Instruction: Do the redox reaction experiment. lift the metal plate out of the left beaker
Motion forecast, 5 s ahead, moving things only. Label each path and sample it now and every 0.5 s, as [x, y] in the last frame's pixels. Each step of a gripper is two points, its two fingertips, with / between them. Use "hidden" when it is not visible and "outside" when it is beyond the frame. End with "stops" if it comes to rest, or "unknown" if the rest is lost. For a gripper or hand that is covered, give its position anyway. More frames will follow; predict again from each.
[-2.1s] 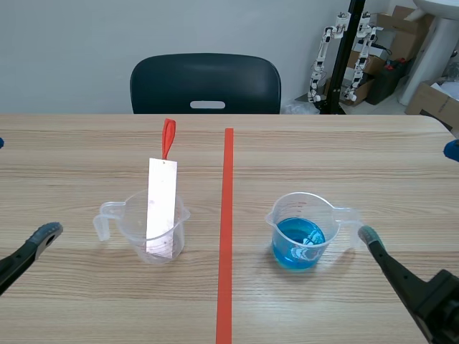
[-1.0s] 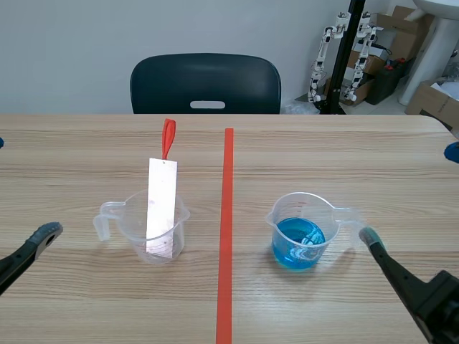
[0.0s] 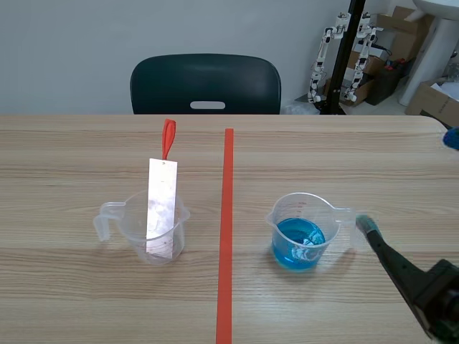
robot's left gripper: outside outside [22, 312]/[79, 333] [34, 302]/[90, 324] [29, 301]/[85, 324] stops
robot's right gripper: [375, 219]/outside [376, 183]/[445, 112] [380, 143]/[444, 71] [376, 148]/[434, 77] [378, 140]/[433, 77] [344, 153]/[394, 99] [300, 160]/[343, 119] [274, 136]/[313, 114] [224, 149]/[263, 130] [182, 152]/[223, 132] [157, 163]/[200, 143]

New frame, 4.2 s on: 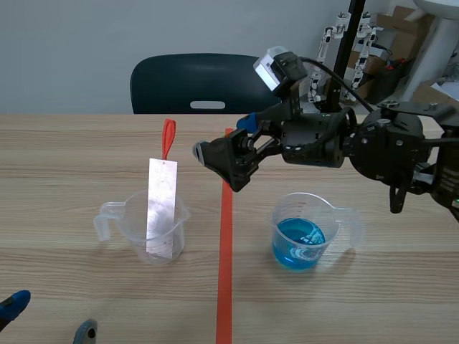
metal plate with red loop: [161, 208] [161, 208] [161, 208] [161, 208] [161, 208] [161, 208] [159, 208] [155, 209] [148, 212] [137, 209] [124, 176]
robot's right gripper: [205, 147]/[244, 127] [175, 157]/[216, 137] [144, 167]/[189, 147] [155, 177]/[199, 159] [153, 176]/[184, 162] [153, 172]/[176, 163] [158, 169]/[166, 166] [158, 170]/[159, 169] [135, 184]/[136, 184] [132, 189]/[132, 188] [127, 146]/[127, 145]

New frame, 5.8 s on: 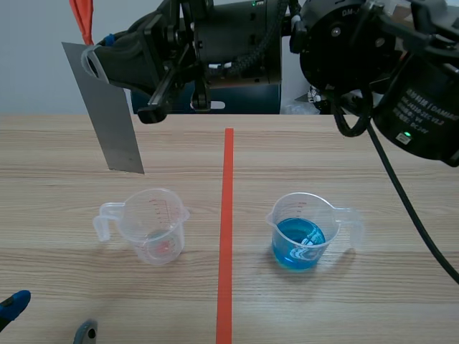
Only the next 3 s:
metal plate with red loop: [108, 107] [107, 114] [106, 119] stops
robot's right gripper: [96, 60]/[97, 60] [94, 63]/[95, 63] [96, 70]/[97, 69] stops

